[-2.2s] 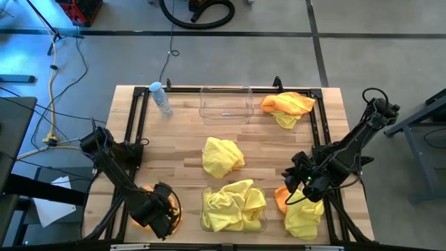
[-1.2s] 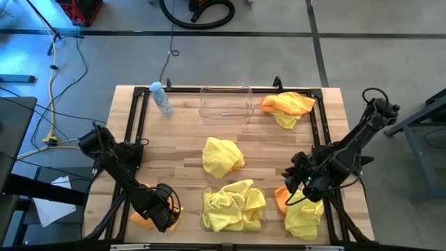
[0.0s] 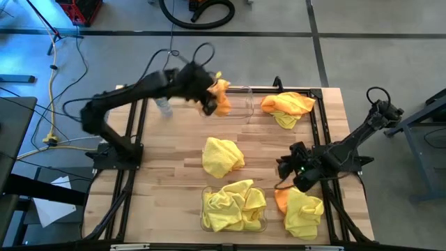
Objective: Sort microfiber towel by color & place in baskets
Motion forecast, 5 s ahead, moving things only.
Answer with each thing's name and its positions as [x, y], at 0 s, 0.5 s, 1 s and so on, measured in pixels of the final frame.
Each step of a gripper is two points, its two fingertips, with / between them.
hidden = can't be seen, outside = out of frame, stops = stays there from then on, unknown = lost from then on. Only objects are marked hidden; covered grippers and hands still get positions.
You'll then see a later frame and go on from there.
orange microfiber towel: [211, 96] [223, 105] [225, 106] stops
orange microfiber towel: [288, 104] [288, 104] [288, 104] [288, 104] [288, 104] [288, 104] [288, 104] [288, 104] [289, 105] [288, 103] [260, 91]
robot's left gripper: [214, 97]/[214, 97] [226, 100]/[226, 100] [226, 101]/[227, 105] [226, 99]/[228, 104] [224, 128]/[226, 133] [209, 143]/[213, 148] [187, 144]/[190, 148] [180, 141]/[183, 145] stops
robot's right gripper: [276, 159]/[280, 157] [275, 149]/[279, 148] [275, 146]/[279, 145] [277, 139]/[282, 138] [286, 141]/[290, 138] [277, 142]/[283, 137] [278, 116]/[287, 111] [274, 107]/[282, 103] [282, 108]/[283, 108] [294, 102]/[294, 102] [270, 78]/[270, 78]

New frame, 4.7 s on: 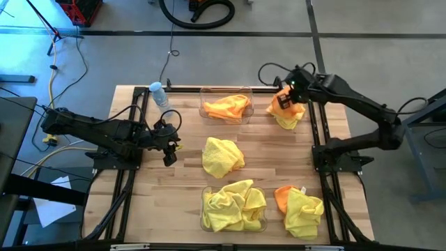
orange microfiber towel: [286, 102] [243, 84] [231, 98] [226, 105] stops
robot's right gripper: [291, 94]/[291, 94] [251, 75]/[251, 75] [232, 87]/[232, 87] [223, 106]/[223, 106] [216, 111]/[221, 109] [217, 93]/[223, 91] [219, 111]/[224, 109] [219, 104]/[224, 103] [227, 98]/[232, 97] [221, 104]/[222, 103] [217, 115]/[217, 115]

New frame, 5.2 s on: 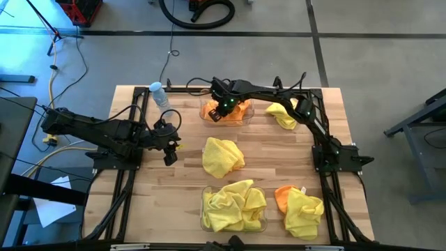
yellow microfiber towel: [222, 157] [222, 157] [222, 157] [222, 157] [222, 158] [222, 159] [223, 159] [225, 169] [238, 195] [237, 204] [235, 207]
robot's left gripper: [181, 140]/[183, 145] [181, 140]/[183, 146] [181, 140]/[183, 145] [196, 141]/[198, 147] [222, 145]/[223, 151] [225, 152]/[225, 157] [223, 156]/[223, 156] [221, 158]/[221, 158] [234, 187]/[234, 187] [239, 202]/[239, 202] [232, 205]/[232, 205]
robot's right gripper: [220, 115]/[220, 115] [220, 110]/[223, 108] [224, 117]/[228, 114] [249, 132]/[253, 129] [273, 148]/[275, 144] [275, 149]/[277, 145] [275, 150]/[277, 145] [275, 147]/[278, 144] [275, 147]/[278, 144] [277, 150]/[280, 146] [279, 151]/[281, 146]

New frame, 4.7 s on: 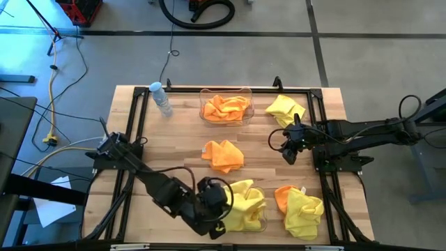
robot's left gripper: [230, 205]/[230, 205] [236, 207]/[236, 207] [238, 210]/[239, 211] [242, 209]/[245, 213] [245, 209]/[247, 212] [233, 211]/[236, 212] [232, 211]/[235, 212] [230, 202]/[233, 204] [230, 184]/[231, 187] [227, 157]/[227, 160] [210, 146]/[210, 149]
robot's right gripper: [279, 151]/[281, 147] [279, 150]/[281, 146] [278, 150]/[281, 145] [278, 150]/[281, 145] [278, 150]/[281, 145] [278, 150]/[281, 145] [278, 150]/[280, 145] [277, 150]/[279, 145] [272, 143]/[275, 139] [267, 133]/[271, 132] [253, 137]/[256, 136]

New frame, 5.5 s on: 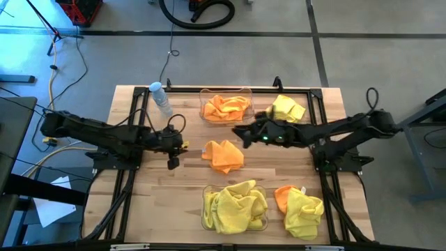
orange microfiber towel: [224, 155] [224, 155] [224, 155] [224, 157] [224, 155] [228, 124] [231, 100] [229, 107] stops
robot's right gripper: [232, 129]/[235, 127] [224, 130]/[229, 126] [221, 150]/[229, 142] [225, 158]/[234, 152] [225, 153]/[226, 152] [224, 115]/[224, 115] [240, 94]/[240, 94] [231, 107]/[231, 107] [235, 111]/[239, 106] [223, 105]/[229, 99] [226, 116]/[231, 110]

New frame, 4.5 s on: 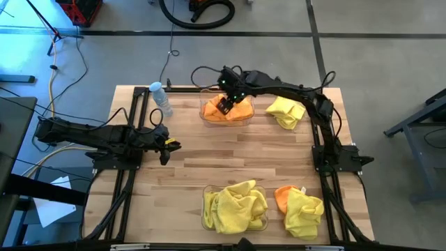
yellow microfiber towel: [286, 112] [286, 112] [286, 112] [286, 112] [286, 112] [285, 110] [284, 110] [285, 116] [281, 123] [257, 136] [243, 155]
robot's left gripper: [180, 145]/[181, 147] [180, 145]/[181, 147] [180, 145]/[181, 147] [180, 144]/[181, 147] [180, 144]/[181, 146] [180, 144]/[181, 146] [182, 142]/[183, 144] [184, 145]/[184, 148] [179, 150]/[179, 153] [176, 151]/[176, 155] [175, 149]/[175, 152]
robot's right gripper: [224, 104]/[230, 98] [226, 116]/[231, 110] [228, 107]/[234, 101] [246, 106]/[252, 101] [278, 112]/[286, 109] [280, 114]/[288, 113] [283, 115]/[290, 113] [286, 123]/[287, 123] [282, 126]/[282, 126] [259, 148]/[260, 148] [249, 166]/[249, 166]

